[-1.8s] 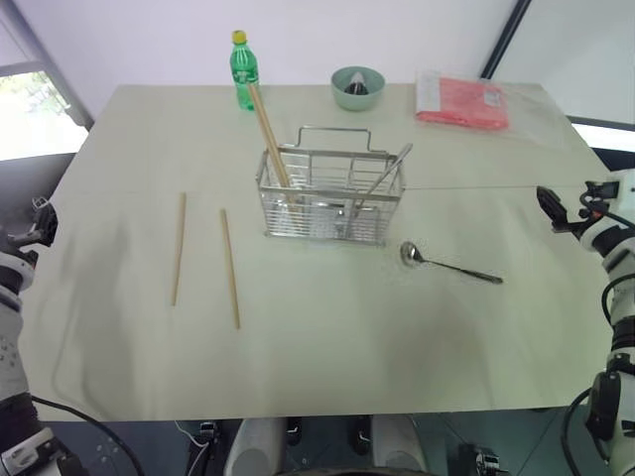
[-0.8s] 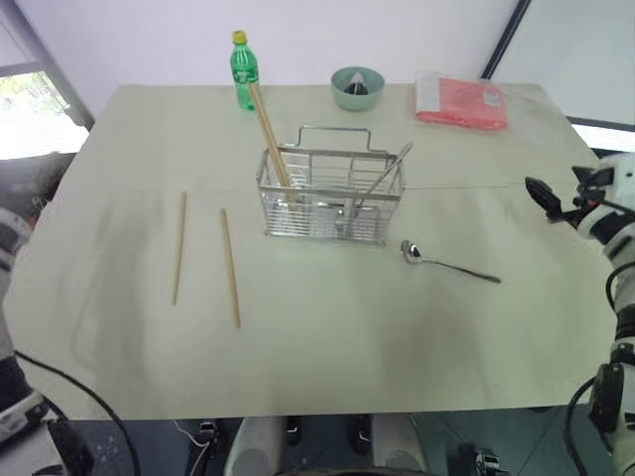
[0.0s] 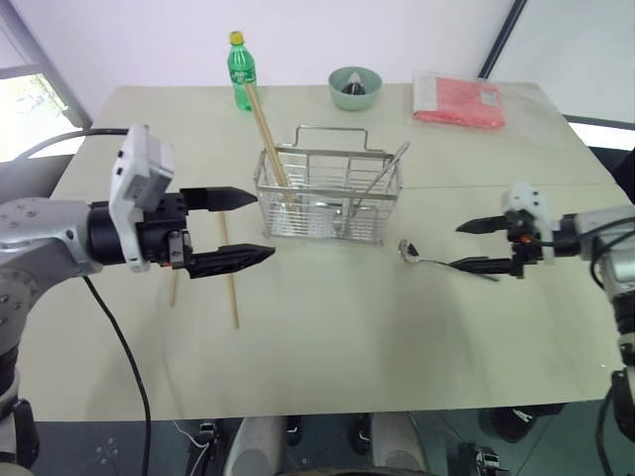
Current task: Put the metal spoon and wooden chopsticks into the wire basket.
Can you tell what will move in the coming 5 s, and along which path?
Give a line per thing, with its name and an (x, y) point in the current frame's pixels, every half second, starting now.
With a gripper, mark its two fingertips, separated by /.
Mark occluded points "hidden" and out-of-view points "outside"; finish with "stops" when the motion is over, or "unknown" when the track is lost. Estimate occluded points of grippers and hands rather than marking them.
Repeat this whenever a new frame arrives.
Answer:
metal spoon: (449, 264) (449, 264) (449, 264) (449, 264) (449, 264) (452, 261) (438, 149) (412, 105) (387, 154) (374, 184) (375, 184)
left gripper: (258, 198)/(276, 250) (270, 182)/(288, 239) (266, 170)/(286, 226) (267, 160)/(288, 214) (267, 152)/(289, 206) (264, 145)/(287, 198) (264, 128)/(289, 179) (265, 113)/(292, 165) (263, 105)/(292, 157) (243, 86)/(280, 128) (178, 127)/(195, 137)
right gripper: (454, 230)/(449, 264) (425, 241)/(418, 271) (427, 253)/(427, 257) (434, 256)/(432, 267) (432, 254)/(429, 266) (431, 250)/(429, 257) (426, 126)/(421, 130) (411, 56)/(399, 59) (394, 78)/(374, 79) (416, 48)/(403, 49) (410, 152)/(415, 192)

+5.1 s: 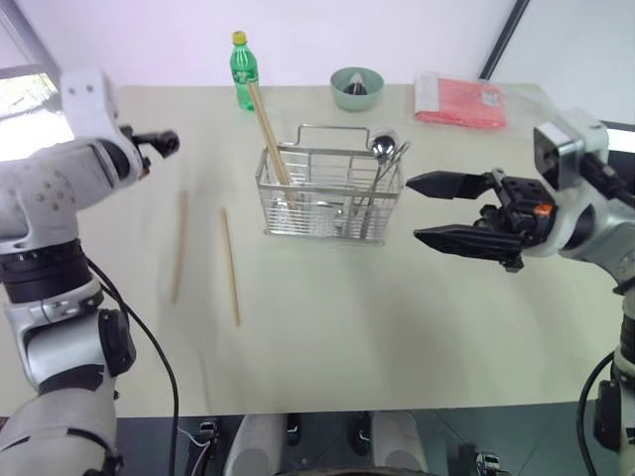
metal spoon: (375, 184) (386, 185) (389, 186) (393, 186) (394, 186) (395, 186) (395, 186) (393, 186) (396, 187) (400, 188) (404, 188)
wooden chopstick: (179, 249) (188, 244) (202, 163) (216, 82) (277, 72) (303, 114) (305, 123) (302, 122) (306, 124) (312, 125) (315, 122)
wooden chopstick: (230, 268) (239, 264) (242, 263) (244, 263) (245, 263) hidden (245, 263) (243, 263) (248, 264) (244, 262) (222, 116)
left gripper: (164, 139)/(176, 142) (189, 202)/(205, 207) outside outside (276, 0)/(296, 0) (274, 17)/(323, 9) (198, 27)/(246, 22) (217, 164)/(244, 163) (232, 213)/(255, 213) (236, 224)/(249, 224) outside
right gripper: (405, 183)/(413, 233) (408, 194)/(412, 244) (411, 185)/(411, 232) (414, 176)/(410, 220) (424, 165)/(417, 205) (431, 158)/(422, 194) (428, 163)/(420, 200) (423, 172)/(415, 206) (422, 181)/(415, 217) (427, 184)/(419, 221) (432, 179)/(424, 215)

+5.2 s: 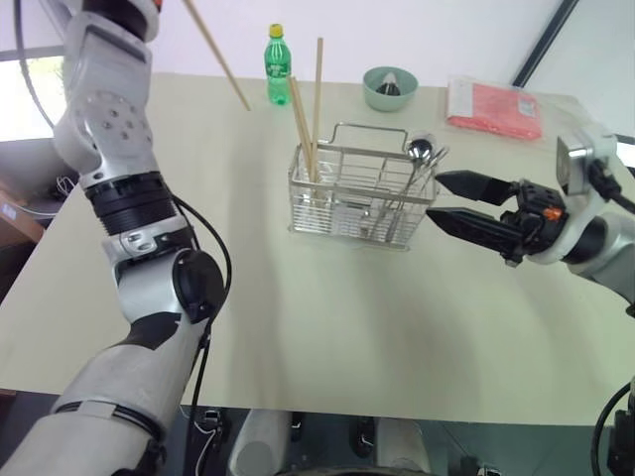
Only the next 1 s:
wooden chopstick: (211, 44) (274, 82) (320, 142)
right gripper: (434, 177)/(426, 211) (441, 172)/(431, 205) (449, 168)/(436, 198)

